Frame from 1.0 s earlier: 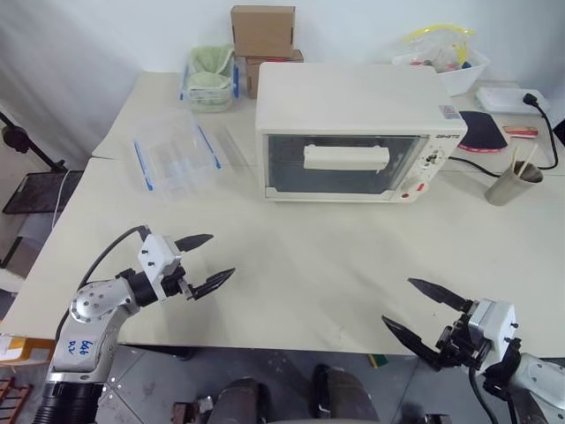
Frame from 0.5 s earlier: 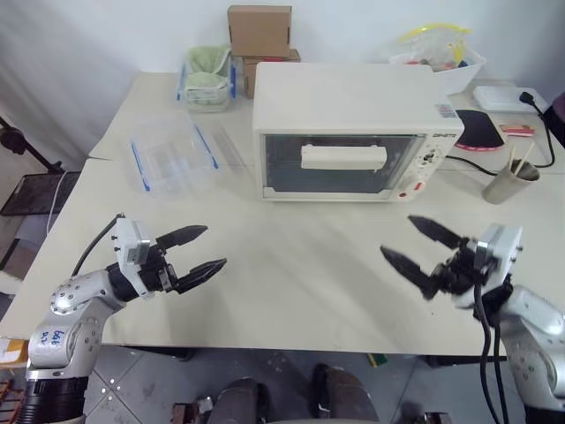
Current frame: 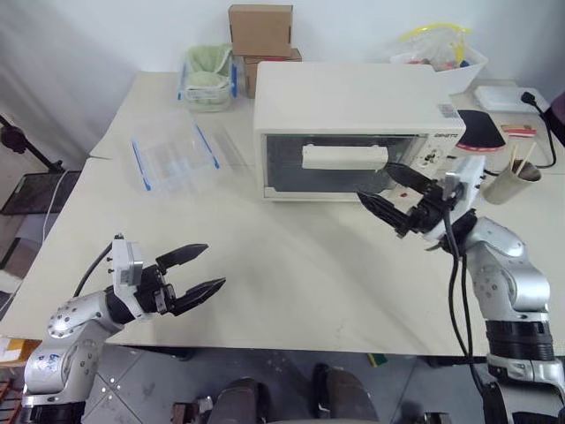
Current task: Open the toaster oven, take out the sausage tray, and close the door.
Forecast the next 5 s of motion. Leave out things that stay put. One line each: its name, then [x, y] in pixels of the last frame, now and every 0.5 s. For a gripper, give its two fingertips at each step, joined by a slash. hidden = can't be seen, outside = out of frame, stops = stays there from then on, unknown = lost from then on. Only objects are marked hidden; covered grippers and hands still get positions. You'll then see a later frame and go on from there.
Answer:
glass oven door with white handle: [342, 166] [342, 183] [347, 204] [339, 217] [326, 230] stops
ridged metal baking tray: hidden hidden [321, 143] [321, 143] [321, 143] [321, 143] [321, 143] [321, 143] [322, 150] [326, 183] [333, 208]
red sausage: hidden hidden hidden hidden hidden hidden hidden hidden hidden [348, 165] [354, 187]
red sausage: hidden hidden [329, 140] [329, 140] [329, 140] [329, 140] [329, 140] [329, 140] [330, 145] [333, 179] [340, 222]
left gripper: [209, 246]/[226, 279] [217, 218]/[231, 240] [255, 175]/[261, 182] [294, 197]/[296, 201] [288, 223]/[294, 231] [266, 217]/[282, 234] [243, 210]/[270, 237] [263, 168]/[293, 197] [270, 150]/[296, 178] [250, 159]/[276, 182] [244, 192]/[263, 205]
right gripper: [381, 165]/[357, 193] [373, 184]/[344, 219] [370, 216]/[345, 257] [411, 234]/[381, 268] [448, 238]/[415, 262] [395, 198]/[378, 214] [342, 158]/[341, 166] [325, 151]/[327, 157] [325, 161]/[327, 167] [329, 202]/[331, 210] [338, 228]/[340, 236]

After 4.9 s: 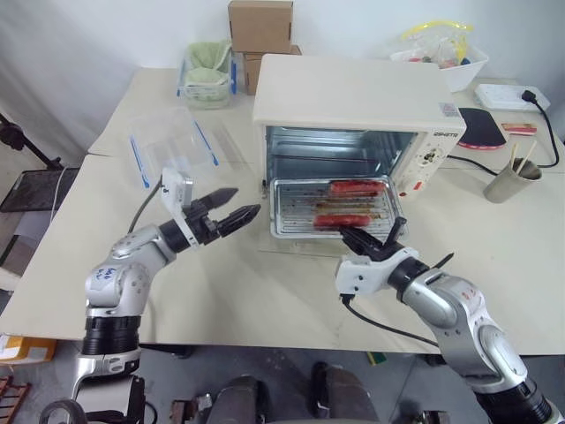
glass oven door with white handle: [326, 230] [326, 230] [326, 230] [326, 230] [326, 230] [326, 230] [328, 219] [340, 164] stops
ridged metal baking tray: [335, 208] [325, 212] [300, 219] [283, 217] [238, 236] [197, 241] [175, 245] [185, 246] [249, 249] [270, 255] [291, 262]
red sausage: [357, 187] [343, 184] [313, 187] [320, 212] [280, 223] [240, 217] [211, 212] [215, 215] [282, 241] [301, 254] [320, 266]
red sausage: [342, 221] [334, 224] [313, 229] [305, 231] [261, 239] [225, 237] [203, 235] [210, 236] [268, 256] [288, 266] [307, 275]
left gripper: [238, 189]/[261, 205] [268, 203]/[267, 207] [270, 216]/[267, 223] [256, 219]/[253, 226] [212, 243]/[210, 248] [175, 256]/[175, 261] [158, 264]/[160, 269] [169, 262]/[169, 268] [219, 254]/[216, 261] [238, 258]/[234, 263] [256, 261]/[252, 265]
right gripper: [339, 227]/[342, 235] [333, 231]/[335, 238] [314, 236]/[317, 242] [322, 226]/[319, 251] [380, 230]/[378, 239] [399, 250]/[398, 253] [383, 232]/[382, 236] [411, 158]/[404, 168] [422, 238]/[405, 284] [436, 252]/[416, 297] [450, 265]/[427, 310]

